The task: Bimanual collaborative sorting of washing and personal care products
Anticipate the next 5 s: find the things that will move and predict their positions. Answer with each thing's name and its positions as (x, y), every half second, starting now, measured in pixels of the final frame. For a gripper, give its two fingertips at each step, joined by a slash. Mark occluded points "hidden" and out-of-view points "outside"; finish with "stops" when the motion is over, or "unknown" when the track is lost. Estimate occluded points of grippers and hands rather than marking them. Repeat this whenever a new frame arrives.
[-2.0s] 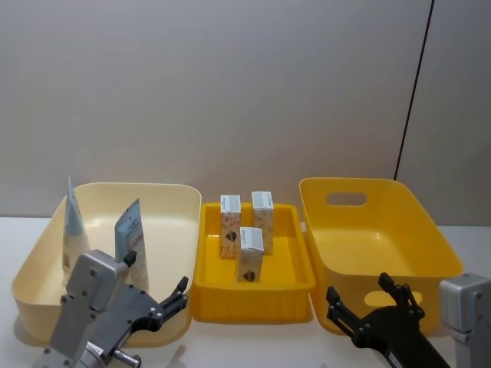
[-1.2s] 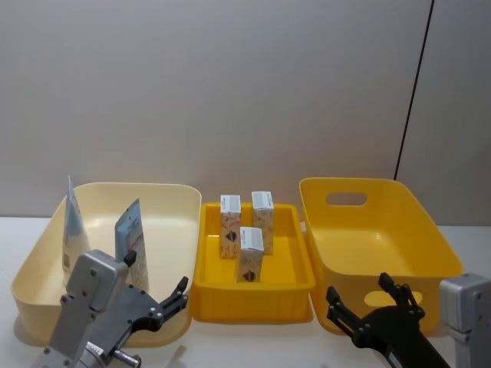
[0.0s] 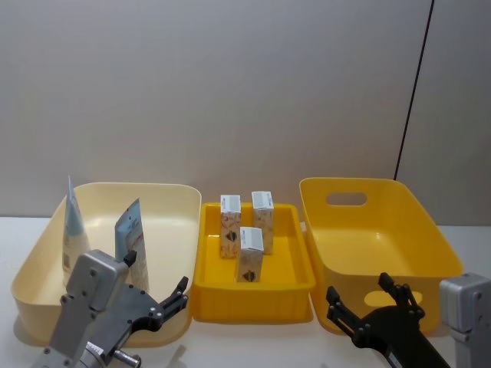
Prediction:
blue and white cleanser tube: (132, 252) (132, 252) (132, 252) (132, 252) (132, 252) (132, 252) (132, 252) (127, 248) (121, 241) (117, 232) (132, 225)
left gripper: (133, 254)/(185, 280) (133, 254)/(185, 280) (120, 255)/(173, 279) (104, 252)/(157, 271) (92, 243)/(144, 258) (97, 235)/(145, 249) (102, 229)/(148, 242) (109, 229)/(143, 238) (112, 226)/(136, 232) (110, 215)/(130, 220) (125, 207)/(145, 213)

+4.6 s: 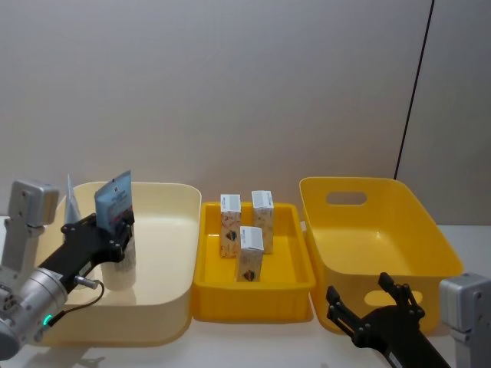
blue and white cleanser tube: (117, 231) (136, 223) (155, 216) (196, 232) (220, 242) (226, 245) stops
left gripper: (109, 212)/(129, 218) (129, 205)/(148, 211) (148, 198)/(168, 205) (190, 213)/(210, 221) (216, 221)/(235, 230) (222, 224)/(241, 233) stops
right gripper: (331, 289)/(384, 275) (331, 289)/(384, 275) (331, 289)/(384, 275) (331, 289)/(384, 275) (328, 289)/(380, 275) (309, 290)/(358, 272) (272, 293)/(319, 267) (235, 296)/(283, 263) (224, 296)/(274, 261) (219, 294)/(272, 260) (218, 286)/(271, 255)

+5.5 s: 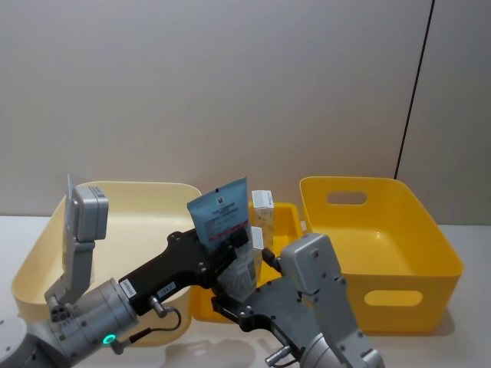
blue and white cleanser tube: (228, 246) (228, 246) (229, 245) (230, 245) (245, 241) (284, 216) (333, 180) (357, 165) (367, 170) (373, 192) (379, 230)
left gripper: (224, 225)/(244, 235) (224, 225)/(244, 234) (224, 225)/(243, 233) (221, 220)/(249, 238) (220, 216)/(254, 243) (221, 215)/(255, 244) stops
right gripper: (214, 283)/(265, 252) (216, 281)/(259, 253) (221, 278)/(253, 257) (223, 277)/(252, 258) (236, 273)/(264, 255) (271, 246)/(301, 234) (316, 205)/(349, 201) (338, 190)/(373, 190) (350, 196)/(384, 196) (353, 205)/(390, 203) (349, 208)/(396, 206)

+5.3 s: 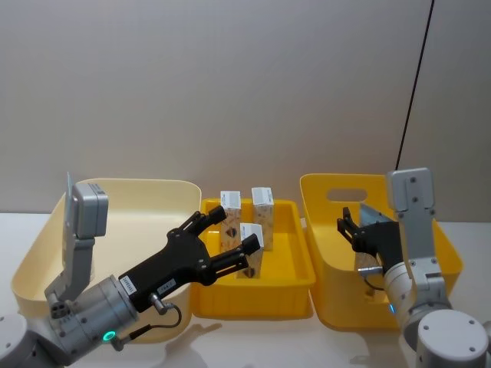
left gripper: (222, 212)/(255, 241) (222, 214)/(255, 244) (217, 220)/(252, 249) (208, 228)/(246, 257) (197, 238)/(238, 266) (174, 248)/(219, 275) (149, 253)/(199, 280) (135, 254)/(187, 281) stops
right gripper: (346, 210)/(399, 208) (347, 206)/(400, 203) (346, 208)/(401, 205) (346, 215)/(402, 210) (343, 232)/(400, 224) (335, 278)/(387, 265) (332, 290)/(385, 276) (330, 289)/(383, 275) (318, 283)/(371, 268) (307, 278)/(360, 261) (289, 262)/(342, 247)

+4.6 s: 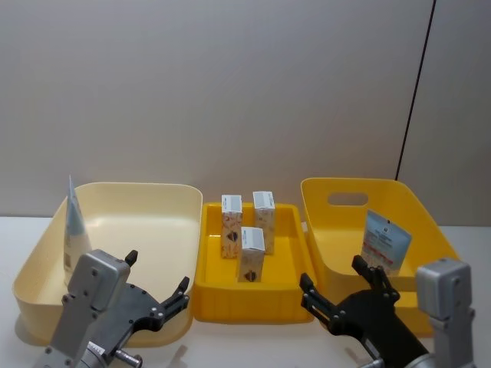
small patterned carton with white top: (249, 256) (249, 256) (249, 256) (249, 256) (249, 256) (249, 256) (249, 256) (247, 255) (245, 249) (247, 221) (280, 176)
right gripper: (305, 277)/(357, 259) (285, 258)/(338, 244) (266, 240)/(318, 228) (250, 230)/(302, 220) (238, 229)/(289, 220) (232, 230)/(282, 226) (227, 243)/(276, 238) (229, 250)/(266, 244) (232, 245)/(262, 241) (236, 217)/(267, 216) (272, 169)/(305, 174)

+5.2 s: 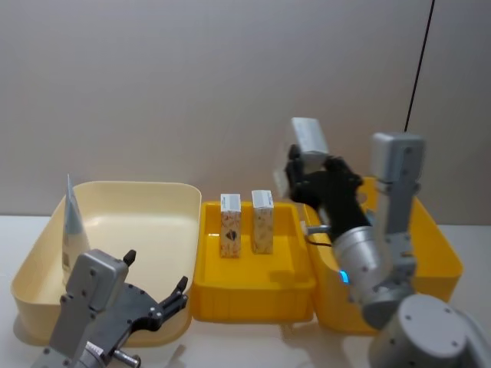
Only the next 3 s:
small patterned carton with white top: (301, 157) (368, 153) (427, 165) (448, 187) (434, 212) (412, 266) (403, 278)
right gripper: (295, 148)/(328, 157) (362, 143)/(398, 155) (419, 155)/(456, 167) (439, 178)/(475, 185) (424, 203)/(459, 209) (404, 211)/(443, 211) (390, 213)/(444, 211)

